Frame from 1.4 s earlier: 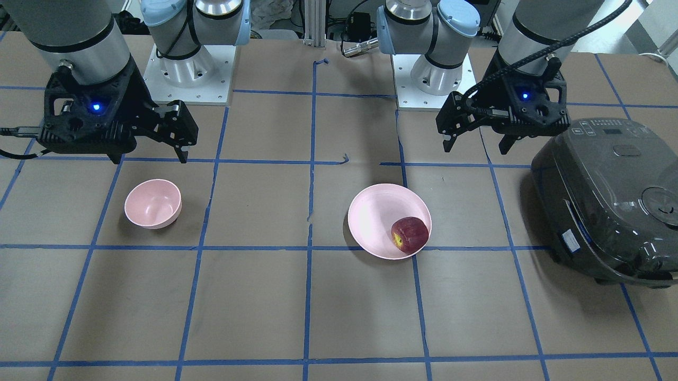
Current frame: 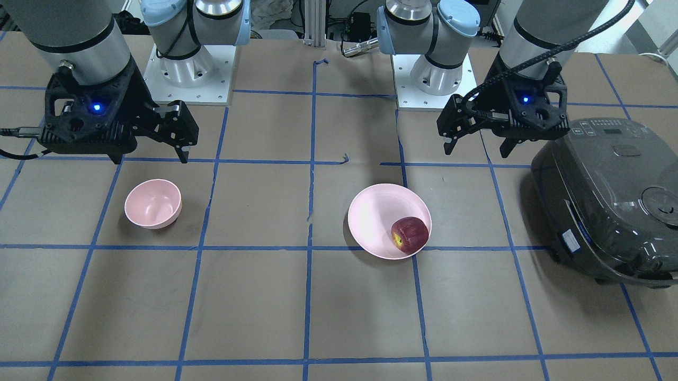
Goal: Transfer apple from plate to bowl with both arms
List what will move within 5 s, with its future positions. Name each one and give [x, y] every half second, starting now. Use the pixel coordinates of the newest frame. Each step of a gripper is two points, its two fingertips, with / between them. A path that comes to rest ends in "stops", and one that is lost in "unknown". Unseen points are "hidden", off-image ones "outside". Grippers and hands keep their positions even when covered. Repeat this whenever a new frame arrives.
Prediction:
red apple: [410, 234] [410, 234] [410, 234] [410, 234] [410, 234] [410, 234] [410, 235] [411, 237] [401, 235] [373, 226] [330, 213]
pink bowl: [153, 204] [153, 204] [153, 204] [153, 204] [153, 204] [153, 204] [153, 208] [208, 206] [249, 203] [257, 202] [257, 202]
robot's left gripper: [499, 153]/[448, 150] [500, 151]/[449, 149] [499, 152]/[448, 150] [490, 159]/[442, 158] [462, 201]/[423, 207] [438, 216]/[406, 228] [425, 226]/[394, 238] [420, 231]/[393, 240] [417, 234]/[391, 237] [388, 226]/[359, 224] [340, 208]/[311, 206]
robot's right gripper: [184, 157]/[124, 158] [184, 158]/[124, 159] [185, 157]/[125, 158] [168, 165]/[110, 165] [121, 201]/[75, 200] [142, 208]/[110, 208] [134, 210]/[131, 210] [182, 211]/[180, 212] [239, 199]/[238, 199] [237, 204]/[218, 203] [215, 168]/[165, 165]

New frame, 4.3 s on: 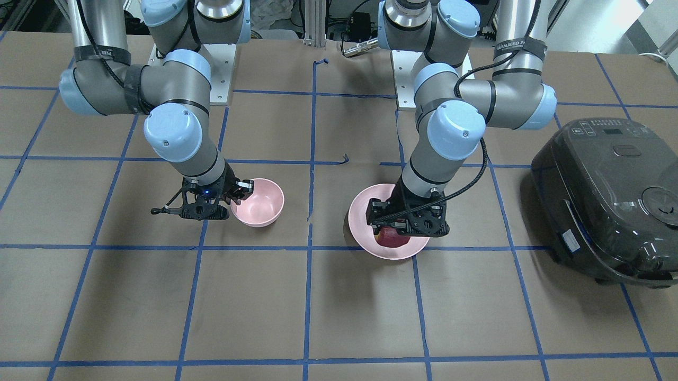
red apple: [392, 232] [348, 219] [305, 205] [276, 199] [267, 201] [259, 204] [257, 200] stops
robot's left gripper: [404, 231]/[377, 231] [363, 217]/[334, 215] [315, 200]/[287, 199] [282, 198]/[253, 198] [275, 199]/[247, 201] [278, 200]/[243, 201] [305, 198]/[265, 200] [382, 191]/[341, 192] [470, 156]/[423, 155] [493, 135]/[443, 134] [492, 137]/[443, 136]
robot's right gripper: [238, 200]/[233, 200] [230, 190]/[192, 189] [200, 145]/[144, 141] [197, 139]/[139, 134] [197, 139]/[140, 135] stops

